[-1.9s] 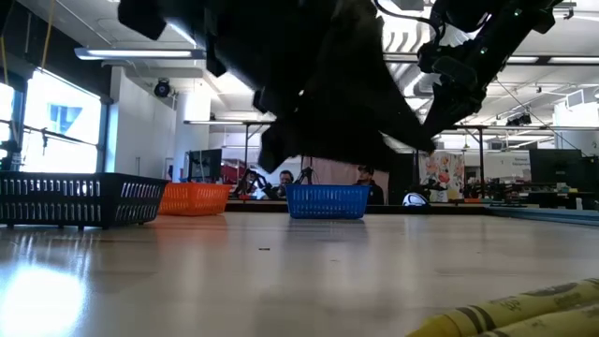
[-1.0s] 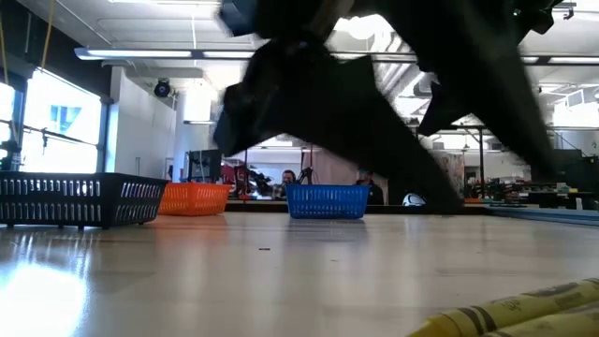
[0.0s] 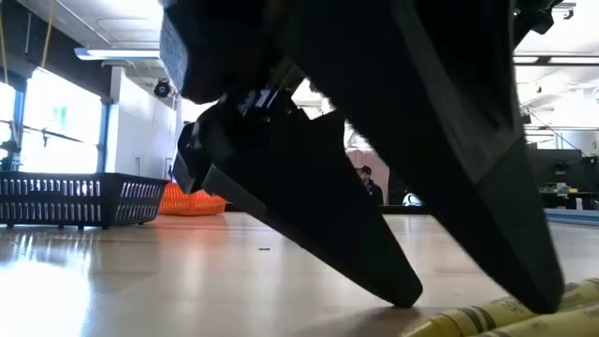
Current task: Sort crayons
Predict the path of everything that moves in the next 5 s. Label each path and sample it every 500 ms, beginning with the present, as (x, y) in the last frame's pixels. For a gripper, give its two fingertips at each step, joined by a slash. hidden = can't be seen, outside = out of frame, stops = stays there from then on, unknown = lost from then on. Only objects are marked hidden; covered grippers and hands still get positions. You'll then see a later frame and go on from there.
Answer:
yellow crayon: (522, 308) (489, 294) (456, 280) (374, 228) (281, 166) (221, 136) (211, 154) (200, 172) hidden hidden hidden
yellow crayon: (565, 327) (522, 319) (479, 311) (470, 310) stops
robot's left gripper: (420, 299)/(537, 302) (384, 297)/(451, 316) (379, 287)/(409, 300) (392, 248)/(394, 248) (299, 148)/(300, 148) (206, 144)/(206, 144) (207, 160)/(207, 160) (199, 170)/(201, 170) (196, 171)/(201, 172) (266, 128)/(271, 126) (373, 130)/(382, 127)

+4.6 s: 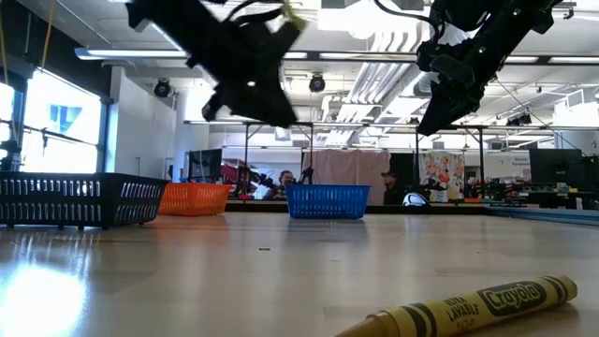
yellow crayon: (469, 310) (469, 310) (469, 310) (469, 310) (469, 310) (466, 309) (464, 301) (475, 259) (439, 171) (341, 167) (242, 163)
robot's left gripper: (290, 124)/(296, 121) (394, 129)/(406, 126) (487, 120)/(519, 107) (454, 149)/(503, 130) (415, 255)/(451, 256) (437, 258)/(474, 260) (428, 297)/(452, 309) (466, 282)/(468, 282) (387, 110)/(388, 110) (238, 83)/(238, 83) (189, 136)/(190, 136)

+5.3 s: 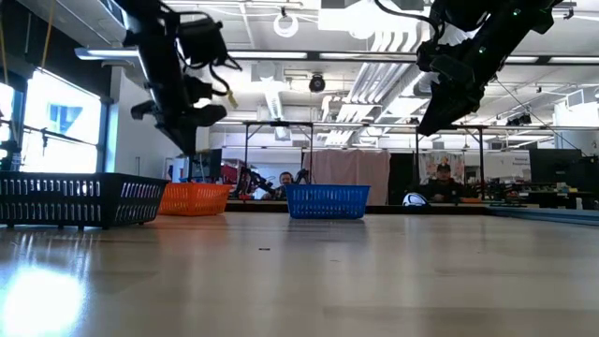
red crayon: hidden hidden hidden hidden hidden hidden hidden hidden hidden (479, 292) (425, 271)
robot's left gripper: (192, 152)/(192, 152) (193, 166)/(196, 166) (237, 152)/(242, 149) (331, 124)/(339, 116) (416, 152)/(439, 142) (545, 120)/outside outside outside (453, 333)/outside (398, 328)/(408, 335) (399, 279)/(399, 279)

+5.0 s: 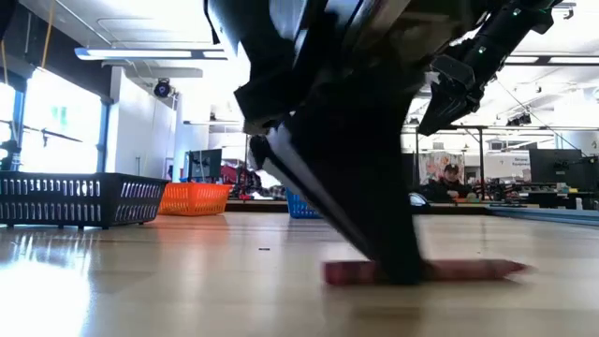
red crayon: (425, 271) (272, 123) (165, 80) (195, 94) (234, 95) (297, 132) hidden hidden hidden hidden hidden
robot's left gripper: (399, 279)/(399, 279) (272, 128)/(272, 128) (166, 81)/(166, 81) (202, 98)/(202, 98) (226, 92)/(226, 92) (297, 133)/(297, 133) (314, 158)/(316, 156) (316, 145)/(320, 143) (336, 118)/(342, 114) (371, 41)/(383, 19) outside
robot's right gripper: (420, 133)/(424, 135) (420, 133)/(424, 135) (420, 133)/(424, 135) (420, 133)/(424, 135) (411, 125)/(419, 131) stops

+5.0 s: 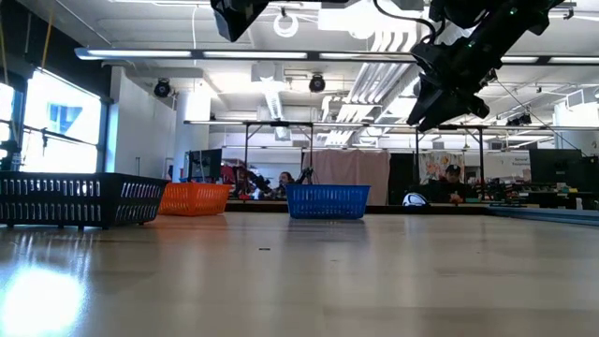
purple crayon: hidden hidden hidden hidden hidden hidden hidden (488, 139) (336, 116) (214, 95) (134, 107)
robot's left gripper: outside (357, 5)/outside (325, 53)/(336, 31) (292, 71)/(300, 49) (249, 56)/(249, 22) (201, 35)/outside (164, 50)/(145, 5) outside outside outside outside
robot's right gripper: (410, 125)/(418, 131) (424, 109)/(428, 122) (502, 105)/(495, 125) outside outside outside outside (477, 139)/(475, 139) (332, 130)/(331, 131) (206, 106)/(207, 107) (140, 115)/(140, 116)

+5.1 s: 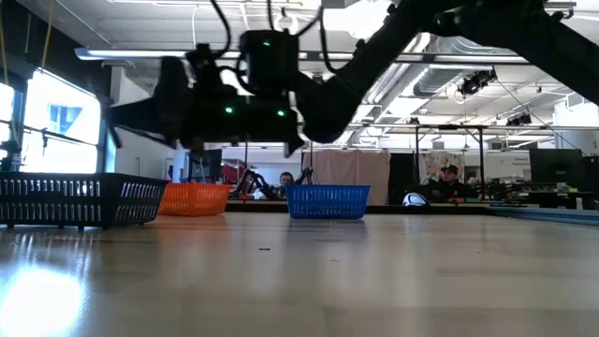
robot's right gripper: (112, 117)/(113, 118) (89, 148)/(93, 150) (152, 112)/(154, 125) (352, 111)/(345, 122) (515, 136)/(507, 148) outside outside outside outside outside outside

